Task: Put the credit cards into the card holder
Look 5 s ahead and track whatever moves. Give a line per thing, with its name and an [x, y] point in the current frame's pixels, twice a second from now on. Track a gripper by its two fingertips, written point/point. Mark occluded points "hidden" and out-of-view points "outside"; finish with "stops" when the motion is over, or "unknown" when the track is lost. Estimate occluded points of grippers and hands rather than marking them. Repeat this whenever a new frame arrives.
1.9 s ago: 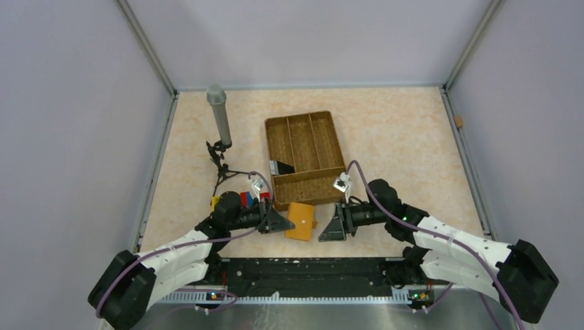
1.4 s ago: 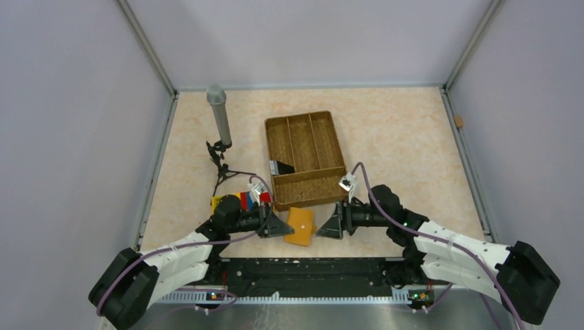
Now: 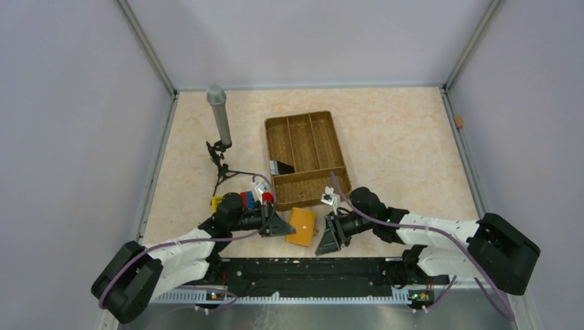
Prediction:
robot's right gripper: [315, 253]/[318, 250] [318, 229]/[328, 228] [312, 231]/[321, 231] [300, 220]/[307, 219] [306, 225]/[313, 224] [299, 224]/[306, 223] [300, 224]/[308, 223] [297, 222]/[317, 216] [306, 218]/[325, 215] [301, 222]/[313, 221] [304, 223]/[312, 223]

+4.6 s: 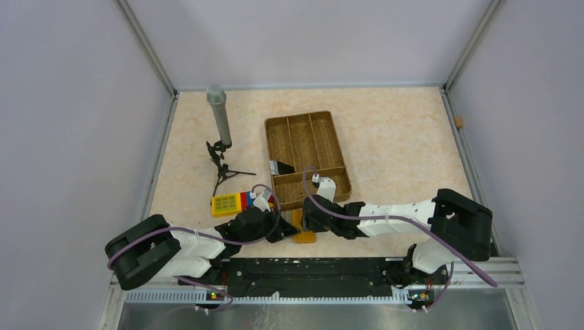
robot's right gripper: [302, 222]/[313, 221] [305, 224]/[312, 224] [305, 230]/[314, 228] [311, 232]/[321, 227] [305, 229]/[313, 224] [305, 226]/[310, 224] [309, 225]/[310, 225] [310, 227]/[312, 226] [311, 227]/[314, 225] [314, 224]/[315, 224] [316, 225]/[316, 224]

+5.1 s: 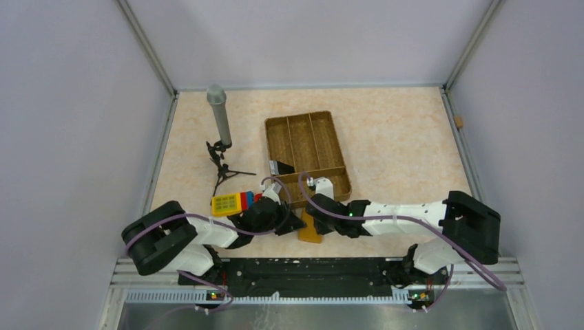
robot's right gripper: [316, 224]/[316, 223] [317, 221]/[317, 221] [315, 222]/[315, 222] [315, 223]/[315, 223] [315, 224]/[315, 224] [315, 227]/[316, 227] [315, 227]/[316, 227] [314, 228]/[315, 227] [314, 229]/[315, 228] [312, 229]/[315, 227] [304, 235]/[312, 230]

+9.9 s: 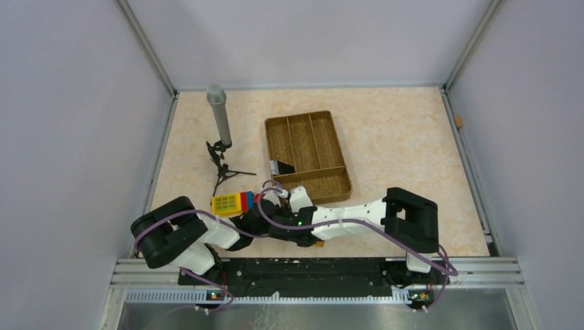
robot's right gripper: [315, 229]/[316, 229] [315, 229]/[316, 229] [315, 228]/[315, 228] [308, 236]/[311, 235] [308, 239]/[314, 237] [311, 231]/[315, 230] stops

